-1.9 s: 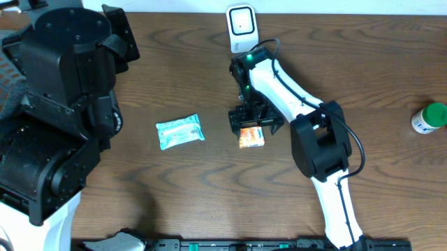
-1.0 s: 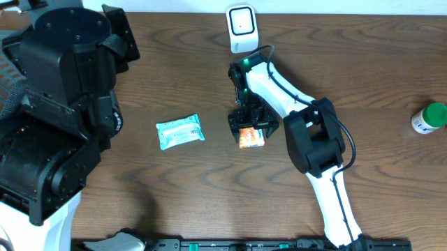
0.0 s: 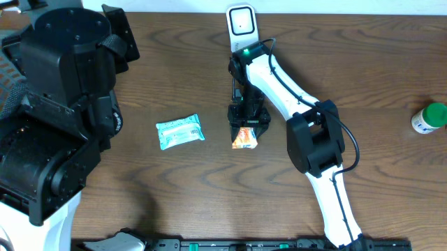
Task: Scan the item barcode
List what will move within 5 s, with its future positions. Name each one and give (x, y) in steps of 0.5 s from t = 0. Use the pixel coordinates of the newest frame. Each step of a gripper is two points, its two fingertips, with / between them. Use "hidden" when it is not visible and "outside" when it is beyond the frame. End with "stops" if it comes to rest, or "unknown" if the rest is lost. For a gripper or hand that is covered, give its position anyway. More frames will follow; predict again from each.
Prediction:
small orange packet: (244, 138) (235, 148) (234, 153) (235, 148) (237, 98) (246, 39) hidden hidden (240, 15) hidden (394, 70)
robot's right gripper: (234, 141)/(251, 141) (223, 147)/(239, 151) (224, 154)/(239, 159) (227, 151)/(239, 156) (229, 95)/(241, 98) (238, 32)/(252, 32) (232, 17)/(247, 16) (232, 16)/(247, 14) (235, 23)/(248, 21) (300, 33)/(312, 31) (406, 72)/(419, 76)

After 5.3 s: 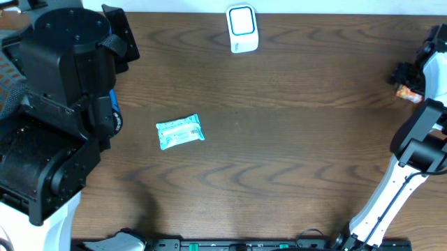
light teal wipes pack: (180, 132) (180, 132) (180, 132) (180, 132) (181, 132) (186, 134) (198, 130) (213, 122) (207, 126) (207, 126) (198, 131)
robot's right gripper: (398, 80)/(430, 92) (336, 28)/(367, 37) (206, 118)/(223, 101) (164, 142)/(174, 125) (154, 130)/(159, 120) (165, 132)/(168, 125) (202, 115)/(205, 112) (232, 114)/(258, 101) (210, 116)/(235, 108) (209, 122)/(233, 114) (216, 136)/(217, 136)

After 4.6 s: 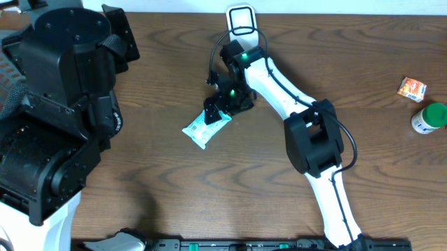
light teal wipes pack: (207, 126) (196, 132) (200, 135) (200, 135) (200, 135) (200, 135) (196, 132) (194, 133) (204, 134) (232, 136) (231, 138)
robot's right gripper: (207, 123)/(230, 115) (217, 137)/(217, 137) (240, 114)/(240, 114) (204, 129)/(228, 117) (210, 139)/(224, 112) (208, 146)/(219, 120) (205, 140)/(211, 125) (213, 136)/(213, 136) (216, 139)/(217, 139) (241, 144)/(248, 137) (230, 141)/(250, 118)

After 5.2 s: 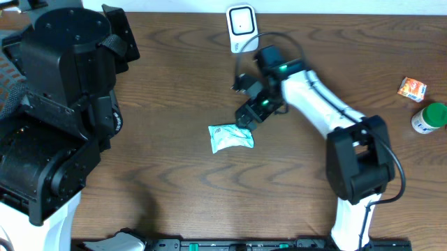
light teal wipes pack: (231, 138) (231, 138) (229, 139) (227, 132) (230, 122) (238, 112) (255, 88) hidden (256, 51) (257, 44) (259, 37)
robot's right gripper: (237, 127)/(256, 108) (230, 133)/(247, 123) (234, 137)/(241, 135) (242, 134)/(242, 134) (243, 119)/(243, 119) (250, 105)/(250, 105) (264, 85)/(264, 85) (264, 74)/(264, 74) (246, 38)/(246, 38) (266, 16)/(266, 16) (254, 33)/(254, 33)

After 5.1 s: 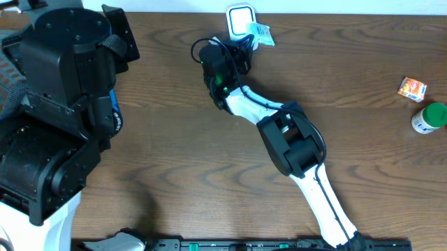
light teal wipes pack: (260, 35) (258, 36) (258, 36) (256, 35) (253, 34) (248, 36) (260, 39) (323, 38) (387, 56) (408, 95) (402, 111)
white bottle with green cap: (430, 118) (430, 118) (430, 118) (430, 118) (430, 118) (430, 118) (430, 118) (430, 118) (431, 119) (435, 124) (439, 131)
robot's right gripper: (252, 36)/(252, 36) (249, 41)/(249, 41) (246, 41)/(246, 41) (243, 41)/(243, 41) (239, 36)/(239, 36) (226, 42)/(226, 42) (250, 38)/(250, 38) (296, 29)/(296, 29) (397, 51)/(397, 51) (408, 93)/(408, 93) (366, 99)/(400, 92)

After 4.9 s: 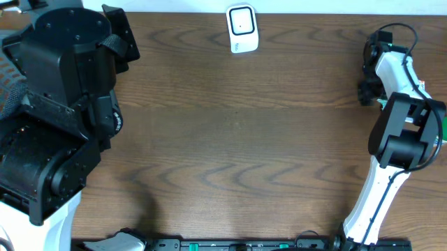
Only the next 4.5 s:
robot's right gripper: (372, 101)/(404, 94) (326, 55)/(363, 48) (302, 46)/(346, 27) (325, 47)/(381, 24) (440, 154)/outside outside (395, 190)/outside (345, 134)/(393, 131) (326, 139)/(365, 137) (323, 142)/(361, 141)

